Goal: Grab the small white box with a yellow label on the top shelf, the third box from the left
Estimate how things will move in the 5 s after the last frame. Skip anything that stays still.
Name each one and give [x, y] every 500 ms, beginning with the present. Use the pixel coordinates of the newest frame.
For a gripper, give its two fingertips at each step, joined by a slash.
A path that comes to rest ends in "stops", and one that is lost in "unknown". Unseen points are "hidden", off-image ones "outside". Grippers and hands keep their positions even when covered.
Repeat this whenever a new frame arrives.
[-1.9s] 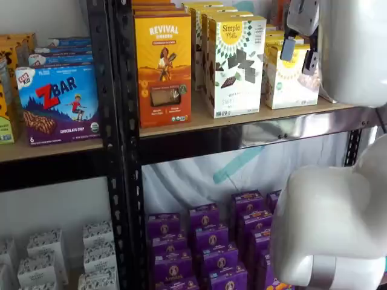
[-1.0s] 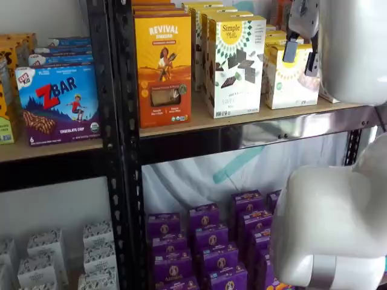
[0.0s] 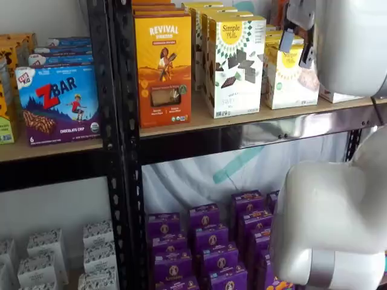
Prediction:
robot gripper: [284, 51]/[305, 67] [281, 48]/[300, 64] [283, 48]/[302, 64] [284, 48]/[304, 64] [286, 49]/[305, 64] [287, 49]/[307, 64] [287, 49]/[307, 64] [288, 49]/[308, 64] [287, 45]/[307, 61] [286, 40]/[305, 56] [286, 38]/[304, 54]

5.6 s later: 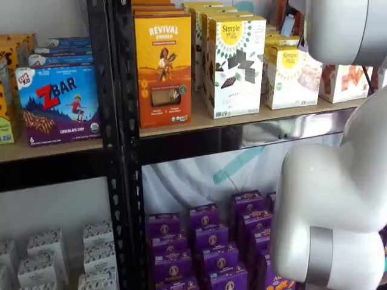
robot gripper: [285, 36]/[303, 51] [282, 40]/[300, 54] [279, 45]/[296, 58] [279, 49]/[296, 61] [281, 51]/[298, 65] [282, 53]/[298, 68] [282, 54]/[295, 68] [283, 54]/[292, 68] [283, 54]/[291, 68] [284, 54]/[291, 68] [287, 54]/[294, 66]

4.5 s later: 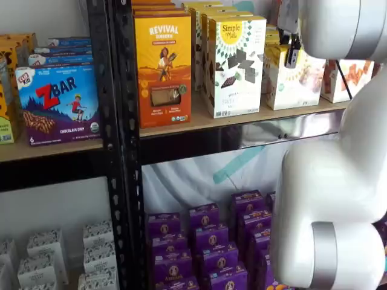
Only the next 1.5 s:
small white box with yellow label: [295, 77] [299, 77] [307, 78] [317, 83]
robot gripper: [284, 54]/[291, 68] [287, 54]/[294, 66] [293, 53]/[301, 66] [304, 58]/[312, 71]

